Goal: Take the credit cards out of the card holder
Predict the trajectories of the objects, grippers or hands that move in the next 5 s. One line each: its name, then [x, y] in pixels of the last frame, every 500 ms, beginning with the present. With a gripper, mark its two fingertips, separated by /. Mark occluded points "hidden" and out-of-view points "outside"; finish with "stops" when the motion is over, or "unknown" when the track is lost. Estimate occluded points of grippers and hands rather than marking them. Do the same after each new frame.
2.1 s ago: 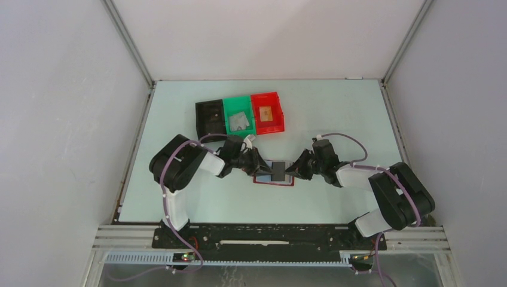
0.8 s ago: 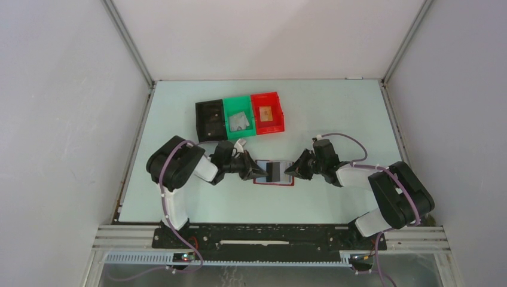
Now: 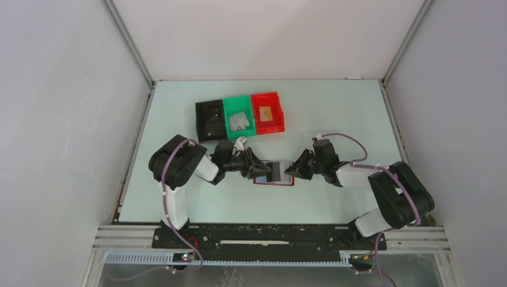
black card: [273, 171] [275, 171] [266, 171] [256, 168] [238, 149] [210, 126] stops
robot's left gripper: [268, 173]/[271, 169] [270, 172]/[270, 172] [260, 170]/[260, 170] [254, 170]/[254, 170] [241, 151]/[241, 151] [205, 118]/[205, 118] [204, 112]/[204, 112] [204, 118]/[208, 118] [213, 118]/[223, 116] [253, 158]/[264, 156] [266, 165]/[276, 163]
robot's right gripper: [287, 171]/[287, 171] [287, 171]/[287, 171] [288, 171]/[288, 171] [292, 173]/[292, 173] [294, 174]/[297, 176] [301, 167]/[306, 171] [306, 171]/[312, 174] [307, 171]/[313, 175] [307, 171]/[313, 175] [289, 171]/[295, 174] [282, 171]/[288, 174]

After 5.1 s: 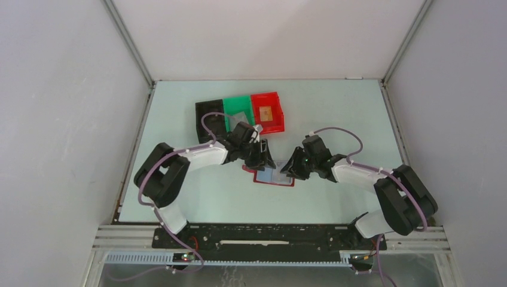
silver card with black stripe: [283, 172] [278, 172] [276, 172] [279, 171] [284, 170] [284, 170] [279, 169] [269, 167] stops
robot's left gripper: [265, 169]/[275, 167] [267, 167]/[276, 165] [269, 166]/[277, 163] [273, 170]/[280, 165] [274, 170]/[280, 166] [264, 167]/[271, 163] [252, 160]/[259, 155] [251, 160]/[258, 155] [259, 166]/[266, 162] [261, 169]/[268, 165] [265, 164]/[272, 160]
robot's right gripper: [281, 171]/[287, 174] [275, 170]/[280, 173] [271, 168]/[275, 171] [275, 171]/[277, 173] [284, 171]/[284, 171] [286, 168]/[288, 170] [267, 157]/[270, 159] [271, 161]/[274, 163] [275, 166]/[277, 168] stops

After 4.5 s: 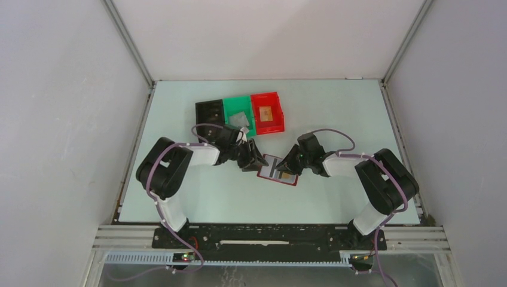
red card holder: [279, 170] [280, 170] [280, 170] [281, 171] [281, 172] [283, 173] [287, 176] stops
silver card with black stripe: [270, 167] [271, 167] [272, 167] [272, 167] [275, 168] [279, 170] [284, 173] stops
robot's left gripper: [261, 169]/[268, 165] [265, 164]/[272, 160] [268, 168]/[275, 164] [268, 168]/[275, 164] [268, 168]/[274, 164] [266, 168]/[273, 164] [265, 169]/[272, 165] [266, 168]/[273, 164] [275, 174]/[282, 171] stops
robot's right gripper: [278, 167]/[279, 168] [279, 166]/[280, 168] [278, 166]/[279, 167] [277, 167]/[277, 167] [281, 168]/[281, 168] [285, 170]/[285, 170] [291, 173]/[291, 173] [292, 175]/[292, 175] [290, 175]/[291, 175] [289, 171]/[292, 175] [290, 175]/[290, 175]

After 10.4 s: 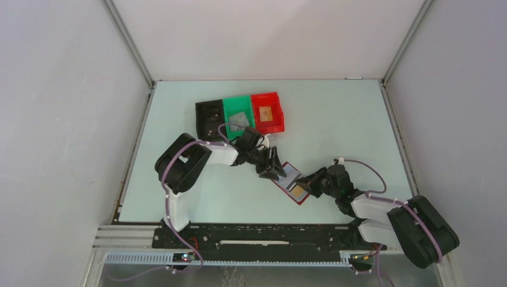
robot's left gripper: [279, 179]/[286, 176] [279, 179]/[286, 176] [279, 179]/[286, 176] [279, 179]/[286, 176] [279, 180]/[286, 178] [287, 179]/[295, 178] stops
robot's right gripper: [297, 181]/[297, 181] [297, 181]/[297, 181] [299, 183]/[299, 183] [303, 186]/[303, 186] [304, 187]/[304, 187] [305, 188]/[305, 188] [304, 188]/[304, 188] [302, 189]/[302, 189] [300, 187]/[301, 187] [298, 186]/[299, 188] [301, 184]/[301, 184]

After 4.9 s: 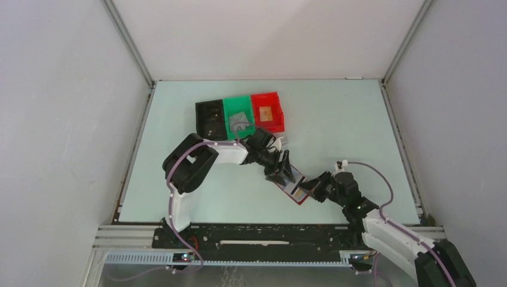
silver card with black stripe: [295, 185] [298, 182] [295, 179] [293, 176] [286, 170] [261, 146] [239, 113] [239, 118] stops
robot's left gripper: [286, 184]/[295, 182] [291, 175]/[298, 172] [288, 173]/[295, 170] [290, 173]/[293, 171] [290, 170]/[290, 170] [257, 140]/[257, 140] [233, 105]/[233, 105] [230, 109]/[230, 109] [234, 113]/[236, 113] [238, 117]/[241, 117] [271, 153]/[276, 153]
robot's right gripper: [298, 185]/[298, 185] [302, 184]/[302, 184] [297, 180]/[297, 180] [297, 178]/[297, 178] [296, 175]/[298, 177] [307, 168]/[312, 174] [308, 173]/[313, 179] [308, 175]/[314, 181] [308, 176]/[314, 182] [308, 176]/[314, 183] [300, 183]/[306, 189]

